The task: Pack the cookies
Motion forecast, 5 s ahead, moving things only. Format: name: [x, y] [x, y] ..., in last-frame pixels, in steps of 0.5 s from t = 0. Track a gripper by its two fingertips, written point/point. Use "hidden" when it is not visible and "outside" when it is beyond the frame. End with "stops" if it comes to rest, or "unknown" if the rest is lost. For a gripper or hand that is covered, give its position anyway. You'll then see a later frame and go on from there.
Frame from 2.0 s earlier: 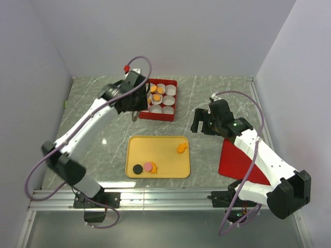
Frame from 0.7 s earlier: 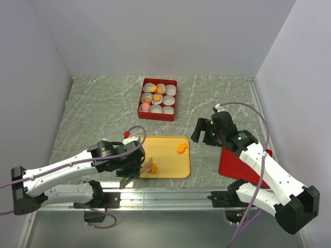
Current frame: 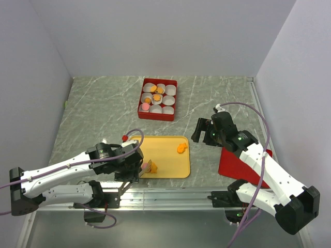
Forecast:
pink round cookie: [145, 167] [145, 167] [152, 157] [164, 141] hidden hidden hidden hidden [155, 111] stops
metal tongs: [135, 177] [134, 178] [141, 168] [154, 148] [154, 115] [153, 106] [152, 106] [152, 107] [148, 105] [144, 131] [143, 158]
robot's left gripper: [128, 181]/[138, 181] [129, 183]/[137, 183] [136, 171]/[144, 172] [150, 153]/[158, 154] [153, 114]/[160, 114] [150, 109]/[157, 109] [148, 113]/[155, 114] [147, 112]/[156, 113] [146, 110]/[155, 111] [137, 134]/[147, 135] [138, 162]/[148, 163]
robot's right gripper: [192, 137]/[209, 140] [193, 138]/[209, 141] [193, 138]/[210, 141] [194, 138]/[211, 141] [194, 132]/[211, 135] [191, 125]/[209, 126] [191, 125]/[208, 127] [191, 125]/[208, 127] [193, 128]/[210, 131] [194, 136]/[211, 140] [196, 140]/[213, 144]

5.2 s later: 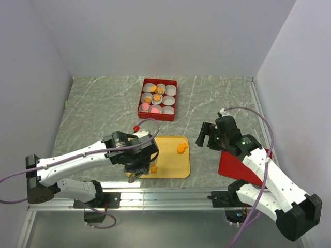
orange fish cookie: [152, 167] [153, 167] [154, 167] [155, 166] [156, 148] hidden [166, 97] [169, 88] [172, 87] stops
metal tongs: [143, 168] [144, 169] [147, 168] [150, 167] [151, 148] [156, 116] [162, 99] [164, 91] [165, 90] [165, 90] [156, 92]
robot's left gripper: [136, 172]/[146, 172] [135, 177]/[146, 178] [140, 178]/[150, 179] [144, 171]/[153, 172] [147, 151]/[155, 152] [153, 117]/[161, 117] [156, 102]/[164, 101] [160, 91]/[168, 89] [161, 93]/[168, 91] [162, 92]/[169, 89] [151, 92]/[159, 90]
robot's right gripper: [196, 142]/[213, 145] [197, 142]/[214, 146] [197, 142]/[214, 146] [198, 142]/[215, 146] [198, 142]/[215, 146] [193, 132]/[210, 135] [188, 120]/[205, 123] [187, 123]/[204, 126] stops

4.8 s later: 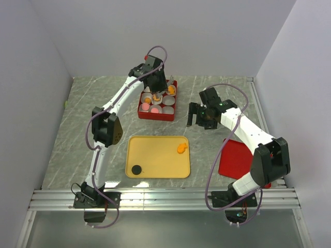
black round cookie: [137, 169] [137, 169] [137, 169] [137, 169] [137, 169] [137, 169] [138, 169] [151, 159] hidden hidden hidden
metal tongs: [163, 90] [147, 93] [136, 140] [124, 166] [125, 174] [129, 177] [131, 178] [144, 167] [157, 147] [161, 120] [160, 104]
robot's left gripper: [160, 92]/[167, 90] [142, 96]/[150, 94] [130, 144]/[139, 143] [117, 171]/[126, 170] [117, 178]/[126, 178] [120, 179]/[130, 180] [124, 182]/[133, 183] [134, 174]/[141, 175] [154, 153]/[162, 155] [156, 121]/[163, 122] [155, 105]/[162, 105]
robot's right gripper: [188, 125]/[205, 128] [189, 127]/[206, 130] [192, 134]/[209, 137] [187, 138]/[204, 140] [187, 141]/[204, 144] [188, 144]/[205, 147] [190, 146]/[207, 148] [191, 145]/[208, 147] [190, 143]/[208, 144] [192, 140]/[210, 142] [191, 133]/[208, 134]

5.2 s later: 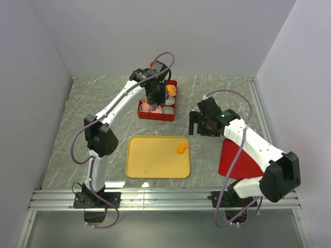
metal tongs: [161, 101] [163, 101] [164, 105] [164, 113] [164, 122] [163, 137] [163, 155] [168, 161] [173, 161] [177, 159] [176, 155]
robot's left gripper: [156, 105]/[162, 105] [160, 104]/[166, 104] [159, 103]/[167, 103] [159, 101]/[167, 100] [153, 99]/[162, 99] [157, 139]/[166, 142] [154, 161]/[162, 164] [160, 166]/[168, 169] [167, 163]/[175, 167] [171, 160]/[179, 164] [167, 157]/[174, 161]
robot's right gripper: [190, 133]/[208, 134] [191, 132]/[208, 133] [192, 132]/[210, 133] [192, 131]/[210, 133] [191, 131]/[208, 134] [192, 136]/[209, 139] [198, 133]/[216, 138] [198, 134]/[216, 138] [198, 135]/[216, 139] stops

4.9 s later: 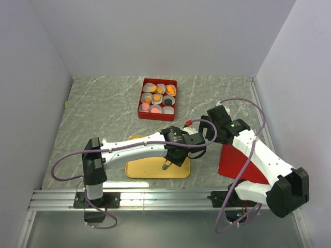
metal tongs: [176, 156] [176, 155] [176, 153] [174, 151] [167, 141] [160, 113] [162, 108] [163, 110] [163, 109] [145, 97] [114, 104]
robot's left gripper: [168, 157]/[175, 161] [167, 156]/[177, 161] [167, 154]/[176, 158] [167, 152]/[174, 156] [162, 144]/[168, 147] [155, 118]/[162, 119] [158, 112]/[164, 113] [159, 117]/[165, 118] [158, 115]/[167, 117] [142, 102]/[152, 102] [108, 115]/[119, 113]

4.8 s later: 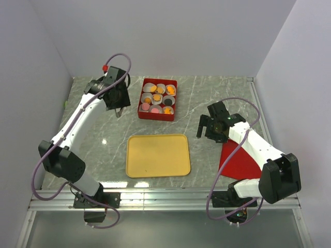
metal tongs: [118, 100] [108, 114] [108, 126] [108, 132] stops
red box lid: [246, 163] [246, 163] [246, 163] [246, 163] [246, 163] [246, 163] [246, 163] [246, 163] [244, 162] [236, 160] [215, 125]
robot's left gripper: [115, 108]/[126, 105] [104, 124]/[114, 121] [105, 136]/[114, 134] [104, 140]/[116, 136] [101, 125]/[115, 120] [123, 152]/[137, 149] [123, 158]/[136, 154] [127, 153]/[140, 149] [127, 152]/[139, 149] [125, 151]/[139, 148] [129, 126]/[144, 122]
robot's right gripper: [199, 137]/[216, 141] [198, 137]/[215, 141] [198, 137]/[215, 141] [198, 137]/[215, 141] [198, 137]/[215, 141] [198, 134]/[215, 138] [200, 137]/[217, 142] [213, 143]/[229, 151] [216, 149]/[222, 153] [216, 149]/[216, 149] [200, 105]/[200, 105]

